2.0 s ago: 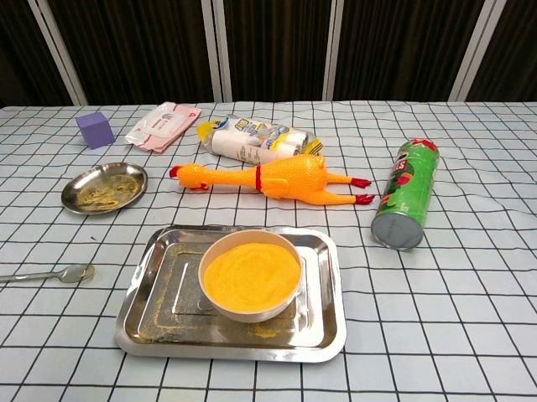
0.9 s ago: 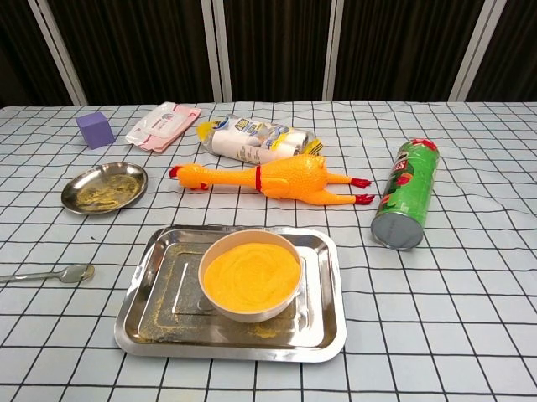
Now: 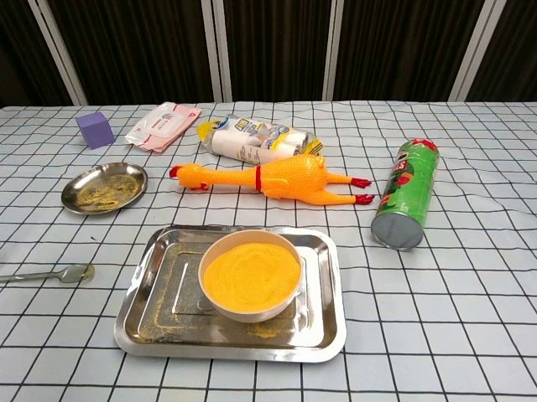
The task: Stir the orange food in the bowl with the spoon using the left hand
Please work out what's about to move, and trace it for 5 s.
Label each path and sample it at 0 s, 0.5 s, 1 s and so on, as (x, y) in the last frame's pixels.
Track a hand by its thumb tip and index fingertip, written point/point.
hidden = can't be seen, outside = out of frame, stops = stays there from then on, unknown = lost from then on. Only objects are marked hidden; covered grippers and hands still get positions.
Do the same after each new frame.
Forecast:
metal spoon: (48, 275) (48, 275) (53, 275) (60, 275) (62, 275) (63, 275) (62, 271) (64, 251) (98, 216) (176, 212) (226, 247)
left robot hand: outside (8, 278)/(14, 265) (25, 279)/(31, 267) (35, 280)/(40, 269) (38, 278)/(44, 266) (43, 280)/(48, 270) (43, 277)/(47, 270) (43, 255)/(47, 253) (76, 217)/(80, 215) (150, 207)/(154, 206) (199, 240)/(206, 228)

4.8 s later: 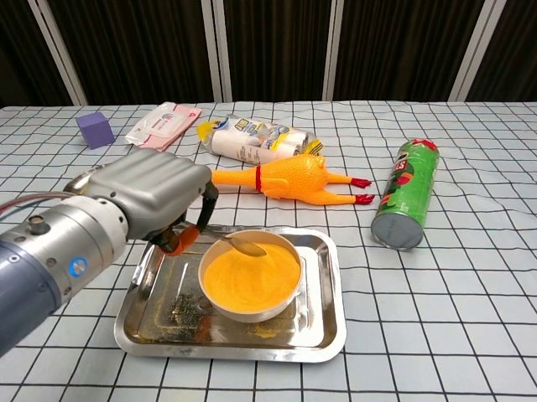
metal spoon: (226, 240) (226, 258) (226, 258) (226, 258) (226, 258) (226, 258) (226, 258) (229, 258) stops
left robot hand: (197, 229)/(201, 229) (202, 256)/(213, 228) (136, 222)/(154, 177) (0, 218)/(8, 172) (89, 226)/(101, 196) (162, 241)/(176, 220) (196, 250)/(207, 232) (204, 251)/(213, 233) (204, 250)/(212, 232) (204, 249)/(211, 236) (203, 245)/(208, 236)

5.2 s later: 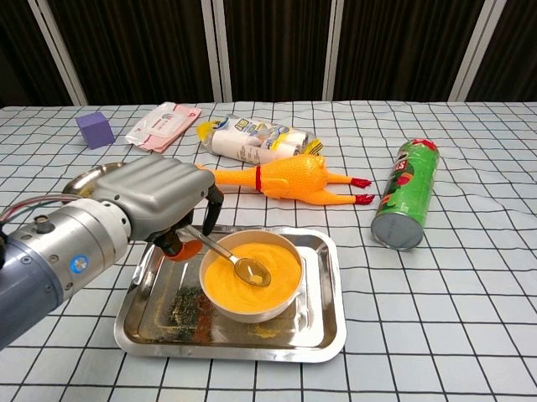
metal spoon: (231, 256) (232, 255) (230, 251) (228, 248) (238, 235) (253, 227) (258, 207) (254, 213) (266, 227) (254, 220) (244, 212)
left robot hand: (201, 244)/(206, 234) (202, 245)/(205, 236) (200, 240)/(203, 231) (197, 234)/(201, 226) (212, 207)/(218, 199) (243, 194)/(252, 187) (251, 181)/(259, 171) (248, 182)/(257, 174) (262, 195)/(271, 189) (247, 186)/(256, 180) (236, 179)/(245, 173)

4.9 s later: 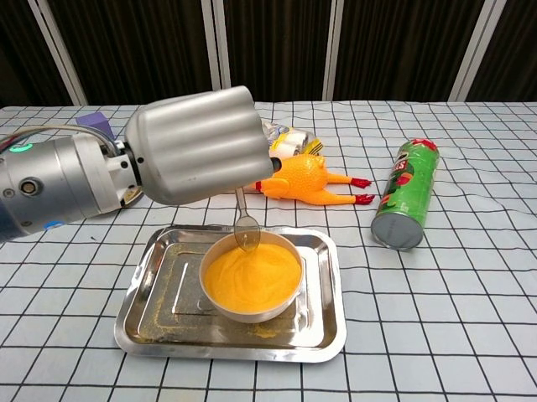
metal spoon: (243, 208) (250, 229) (267, 229) (259, 209) (279, 238) (253, 237) (252, 226) (267, 240) (267, 250) (246, 239) (233, 225)
left robot hand: (234, 174)/(243, 168) (244, 198)/(253, 192) (262, 200)/(271, 195) (248, 176)/(257, 169) (268, 203)/(277, 198) (244, 202)/(253, 195) (241, 190)/(250, 183) (257, 203)/(267, 196) (259, 213)/(268, 207) (238, 203)/(248, 196) (224, 187)/(233, 180)

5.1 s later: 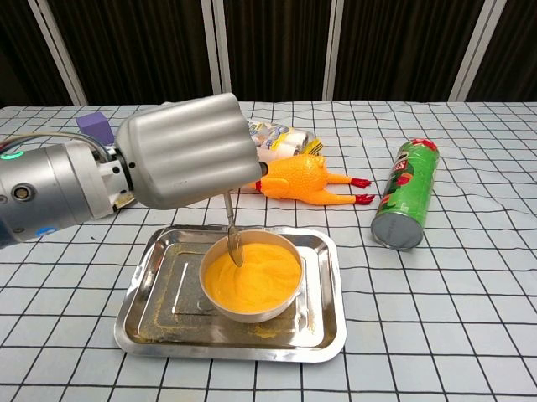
metal spoon: (231, 222) (237, 241) (233, 253) (245, 247) (252, 232) (228, 233) (239, 252) (253, 236) (254, 225) (269, 242) (254, 240)
left robot hand: (222, 183)/(231, 177) (231, 202)/(240, 195) (227, 217)/(237, 210) (239, 213)/(248, 206) (242, 199)/(250, 193) (221, 197)/(229, 190) (233, 219)/(241, 212) (245, 205)/(253, 198) (244, 189)/(253, 183) (259, 211)/(268, 203) (244, 210)/(252, 202)

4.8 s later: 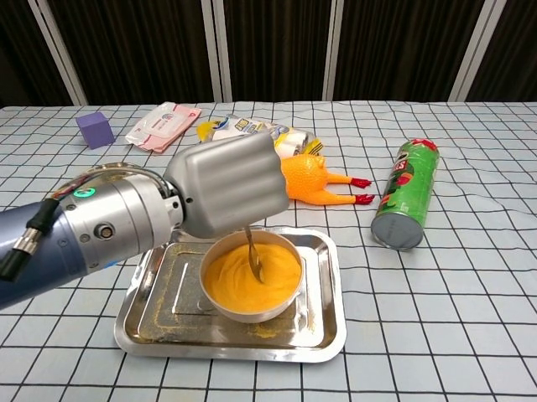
metal spoon: (251, 243) (259, 235) (257, 236) (240, 236) (238, 229) (208, 201) (130, 163) (68, 147) (68, 159) (88, 175) (82, 179)
left robot hand: (241, 214)/(249, 206) (248, 204)/(256, 196) (245, 205)/(253, 198) (228, 206)/(236, 199) (227, 198)/(234, 191) (193, 174)/(200, 166) (110, 142)/(116, 136) (47, 131)/(53, 126) (47, 146)/(53, 140) (68, 167)/(72, 160) (49, 173)/(90, 110)

